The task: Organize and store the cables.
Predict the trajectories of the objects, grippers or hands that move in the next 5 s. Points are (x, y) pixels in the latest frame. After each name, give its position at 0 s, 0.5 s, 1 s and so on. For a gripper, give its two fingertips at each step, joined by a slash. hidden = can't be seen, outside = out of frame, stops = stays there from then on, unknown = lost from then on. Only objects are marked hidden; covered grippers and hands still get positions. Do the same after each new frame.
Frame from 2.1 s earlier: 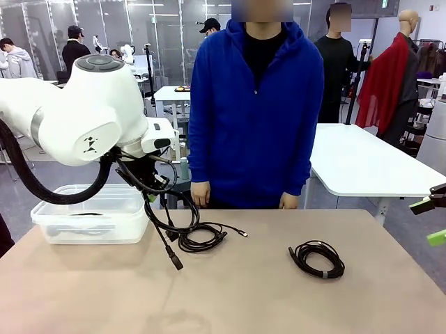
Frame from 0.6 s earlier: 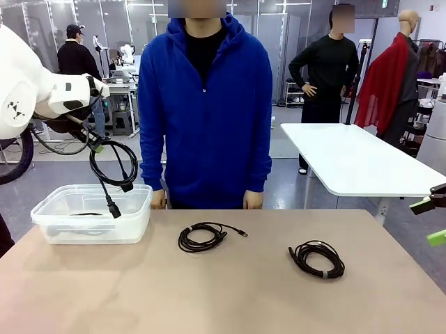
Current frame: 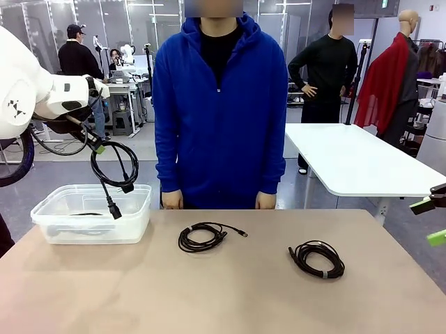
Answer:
coiled black power cable: (115, 172) (108, 169) (101, 167) (96, 170) (94, 184) (93, 199) (94, 211) (93, 213) (93, 216) stops
robot's left gripper: (100, 149)/(96, 146) (97, 133)/(94, 130) (85, 139)/(82, 137) (79, 154)/(76, 153) (77, 172)/(73, 171) (77, 191)/(73, 190) (79, 201)/(66, 197) (81, 198)/(62, 193) stops

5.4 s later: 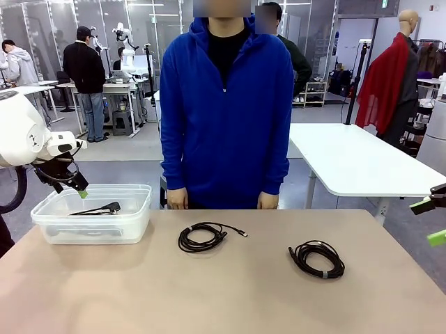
robot's left gripper: (82, 196)/(60, 190) (82, 196)/(60, 190) (82, 196)/(60, 190) (84, 185)/(64, 178) (78, 182)/(60, 174) (69, 187)/(52, 178) (56, 199)/(41, 186) (48, 210)/(36, 195) (10, 220)/(10, 199) outside outside

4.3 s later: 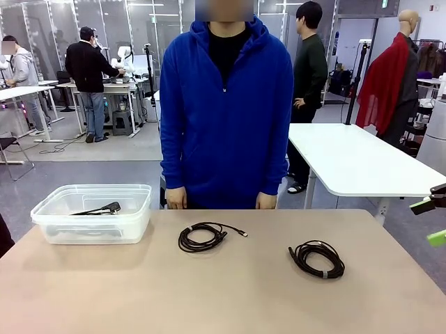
robot's left gripper: outside outside (3, 220)/(13, 194) (69, 217)/(75, 191) (115, 219)/(112, 193) (115, 218)/(112, 193) (127, 225)/(125, 200) (163, 218)/(156, 198) (179, 210)/(169, 193) (191, 213)/(177, 199) (198, 218)/(181, 208)

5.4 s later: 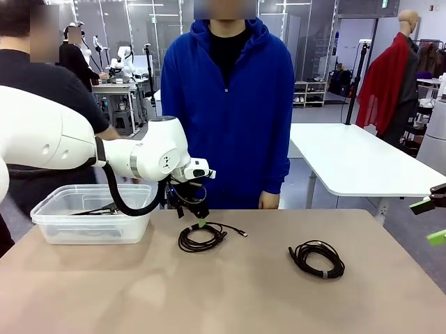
coiled black USB cable: (205, 237) (205, 237) (205, 237) (206, 237) (207, 237) (209, 229) (211, 214) (202, 205) (156, 197) (120, 193) (112, 185)
robot's left gripper: (202, 225)/(183, 216) (200, 230)/(181, 222) (198, 232)/(184, 226) (193, 232)/(188, 230) (192, 232)/(189, 230) (194, 220)/(191, 219) (196, 207)/(193, 206) (186, 195)/(183, 194) (139, 186)/(136, 185) (100, 185)/(97, 185) (91, 182)/(87, 182)

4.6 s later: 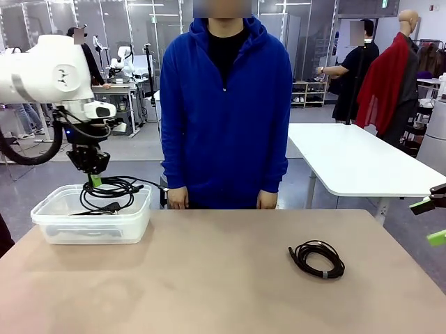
coiled black USB cable: (114, 192) (112, 184) (113, 194) (115, 204) (115, 210) stops
robot's left gripper: (95, 185)/(92, 184) (91, 182)/(87, 182) (92, 188)/(88, 188) (98, 211)/(95, 211) (105, 212)/(88, 214) (107, 204)/(81, 208) stops

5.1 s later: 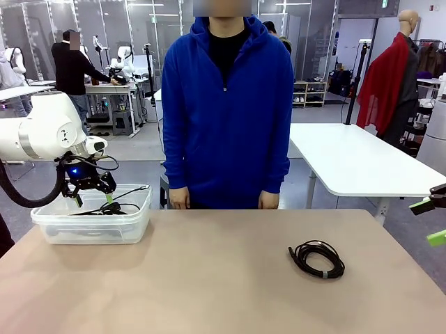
robot's left gripper: (108, 202)/(80, 204) (108, 202)/(80, 204) (102, 193)/(74, 191) (68, 198)/(45, 188) (8, 210)/(0, 197) outside stops
robot's right gripper: (410, 213)/(425, 240) (410, 213)/(425, 240) (410, 213)/(425, 240) (410, 213)/(425, 240) (410, 213)/(425, 240) (410, 213)/(425, 240) (410, 213)/(425, 240) (410, 213)/(425, 240) (383, 211)/(387, 236) (353, 227)/(352, 249) (338, 241)/(336, 263)

